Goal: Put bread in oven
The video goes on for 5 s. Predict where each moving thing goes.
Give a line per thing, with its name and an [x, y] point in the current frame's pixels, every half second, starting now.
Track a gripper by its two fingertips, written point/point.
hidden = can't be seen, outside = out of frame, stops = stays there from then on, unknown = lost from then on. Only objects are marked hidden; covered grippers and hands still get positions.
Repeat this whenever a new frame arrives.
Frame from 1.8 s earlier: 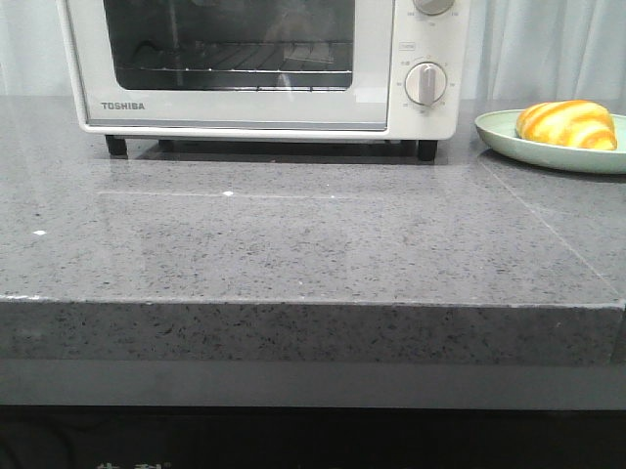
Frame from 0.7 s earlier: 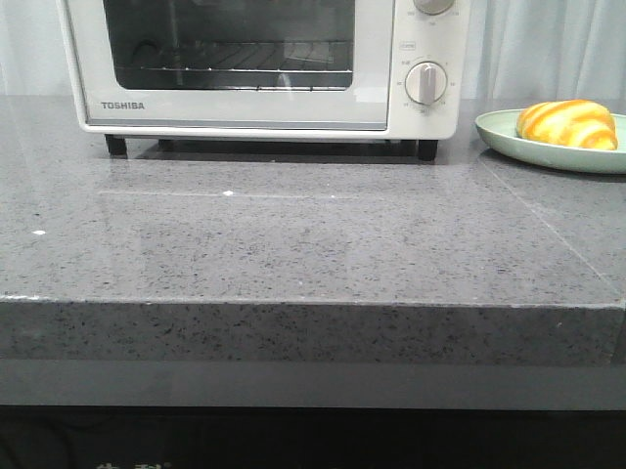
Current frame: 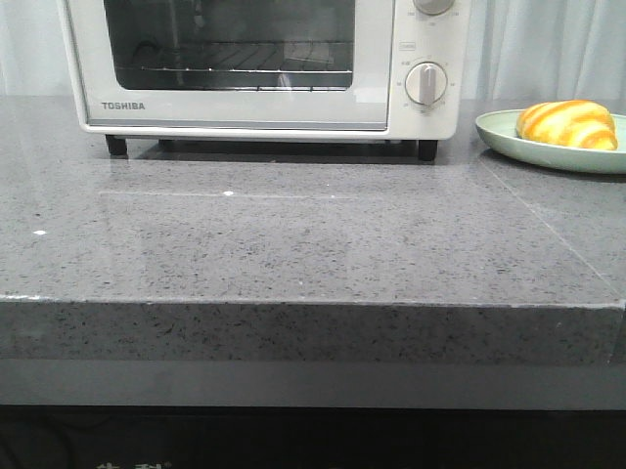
white oven door with glass window: [229, 61] [229, 61] [229, 61] [229, 61] [229, 61] [229, 61] [222, 61] [212, 123] [209, 164] stops
robot's right gripper: outside outside outside outside outside outside outside outside outside [599, 75]/outside [553, 137]/[616, 135]

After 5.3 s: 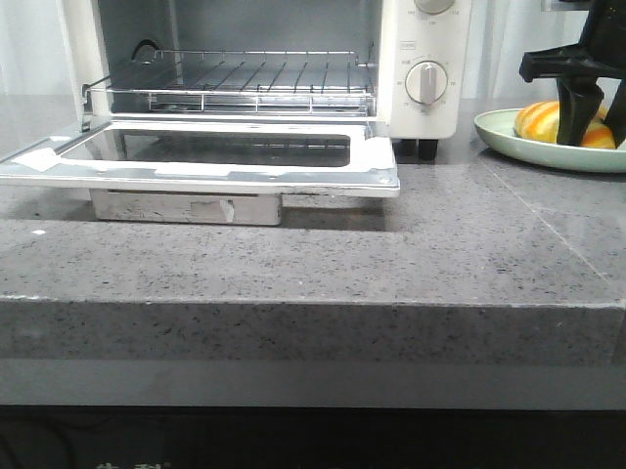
golden croissant: [565, 127] [586, 74] [570, 28] [495, 27] [400, 38] [306, 48] [270, 51] stops
robot's right gripper: [565, 141]/[602, 139] [589, 86]/outside outside [406, 53]/[459, 66] [258, 29]/[307, 30] [243, 43]/[281, 36] [260, 60]/[295, 49] [238, 38]/[303, 23] outside outside outside

